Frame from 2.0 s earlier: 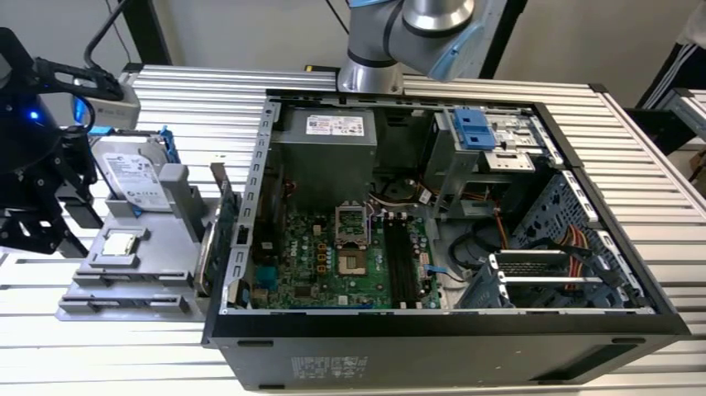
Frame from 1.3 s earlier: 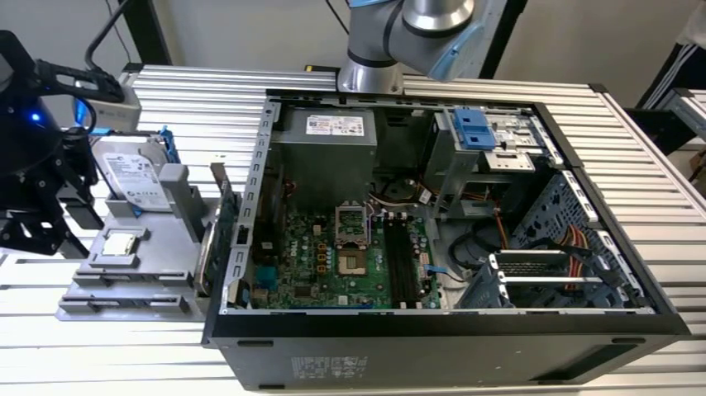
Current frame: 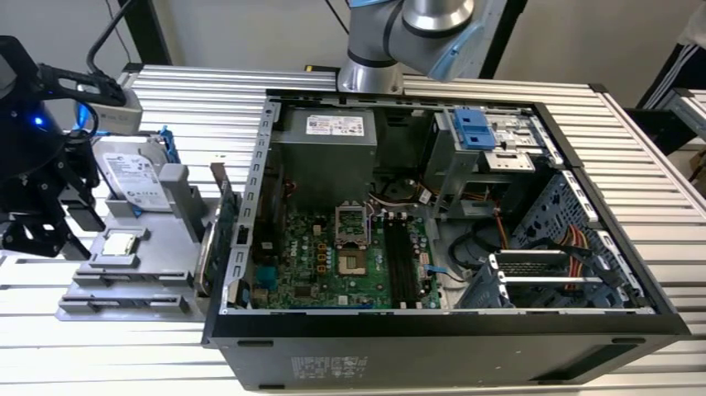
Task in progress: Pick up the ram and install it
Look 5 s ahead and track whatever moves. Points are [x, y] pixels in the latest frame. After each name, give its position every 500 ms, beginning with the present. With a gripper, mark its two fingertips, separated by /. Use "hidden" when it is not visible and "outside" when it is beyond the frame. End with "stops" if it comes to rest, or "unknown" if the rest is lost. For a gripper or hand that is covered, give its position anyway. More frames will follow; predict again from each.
gripper: [100, 204]/[63, 273] [101, 204]/[64, 274] [103, 207]/[67, 277] [105, 210]/[70, 279] [106, 212]/[71, 281] [107, 213]/[72, 281] stops

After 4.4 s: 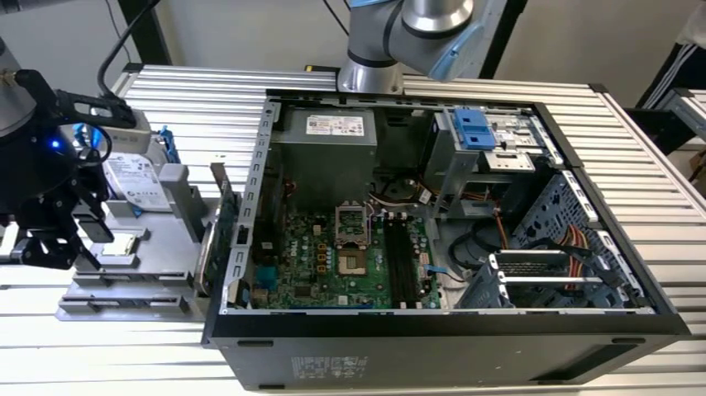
gripper: [109, 216]/[75, 284] [109, 216]/[75, 285] [109, 216]/[75, 285] [110, 219]/[77, 287] [113, 224]/[80, 292] [114, 228]/[83, 295] [115, 229]/[84, 296] [116, 231]/[85, 298] [118, 235]/[88, 301] [121, 238]/[91, 304] [122, 242]/[94, 308]

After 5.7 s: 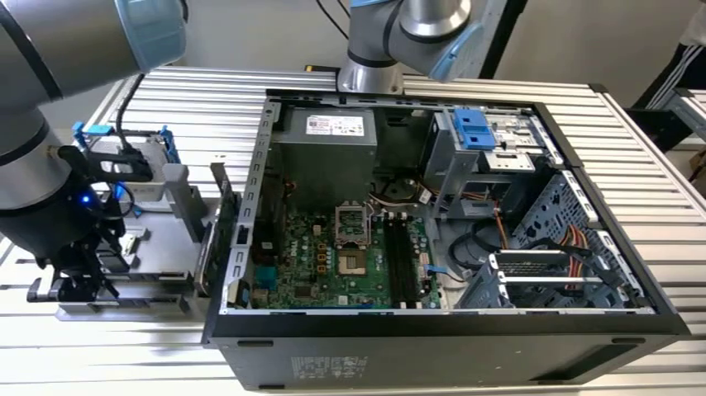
gripper: [124, 248]/[97, 313] [126, 252]/[100, 316] [128, 256]/[103, 320] [130, 261]/[104, 325] [131, 265]/[106, 329] [131, 266]/[107, 329] [131, 266]/[107, 330] [131, 266]/[107, 330] [124, 301]/[124, 301] stops

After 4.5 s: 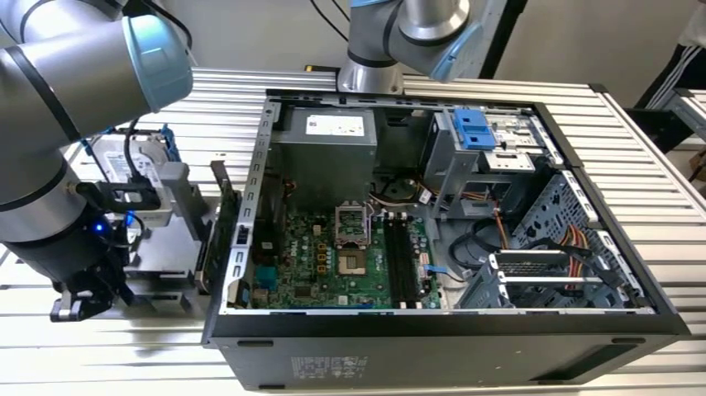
RAM stick: [125, 301] [125, 301] [123, 300] [118, 296] [114, 291] [108, 287] [103, 283] [99, 280] [96, 277] [92, 275] [90, 273]
gripper: [124, 301]/[124, 301] [124, 301]/[124, 301] [123, 300]/[123, 300] [120, 297]/[120, 297] [116, 293]/[116, 293] [113, 290]/[113, 290] [109, 286]/[109, 286] [106, 282]/[106, 282] [102, 278]/[102, 278] [99, 276]/[99, 276] [97, 273]/[97, 273]

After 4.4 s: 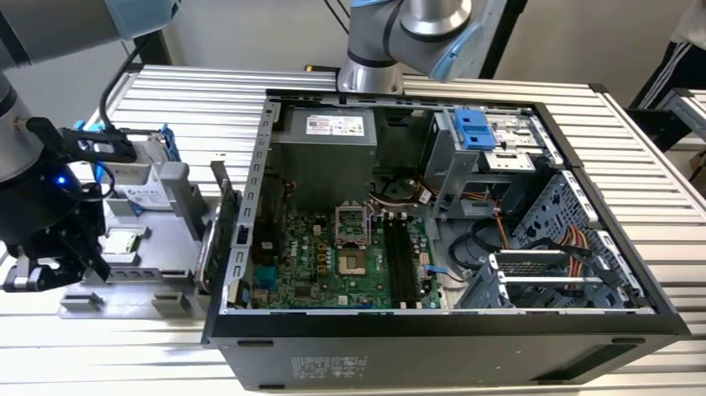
RAM stick: [93, 275] [91, 273] [88, 271] [86, 270] [84, 268] [83, 266] [81, 264] [79, 261] [77, 260] stops
gripper: [100, 276]/[100, 276] [97, 274]/[97, 274] [95, 271]/[95, 271] [92, 270]/[92, 270] [90, 268]/[90, 268] [88, 266]/[88, 266] [85, 264]/[85, 264] [82, 262]/[82, 262] [80, 260]/[80, 260] stops

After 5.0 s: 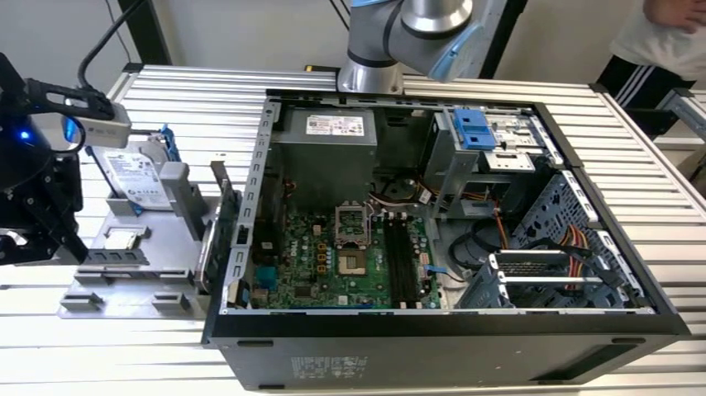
RAM stick: [74, 257] [71, 255] [69, 253] [67, 251] [64, 249] [61, 247] [57, 244] [54, 242] [51, 240] [48, 237] [46, 236]
gripper: [76, 258]/[76, 258] [74, 255]/[74, 255] [71, 253]/[71, 253] [69, 251]/[69, 251] [66, 250]/[66, 250] [63, 248]/[63, 248] [59, 245]/[59, 245] [56, 243]/[56, 243] [52, 241]/[52, 241] [49, 238]/[49, 238] [46, 236]/[46, 236]

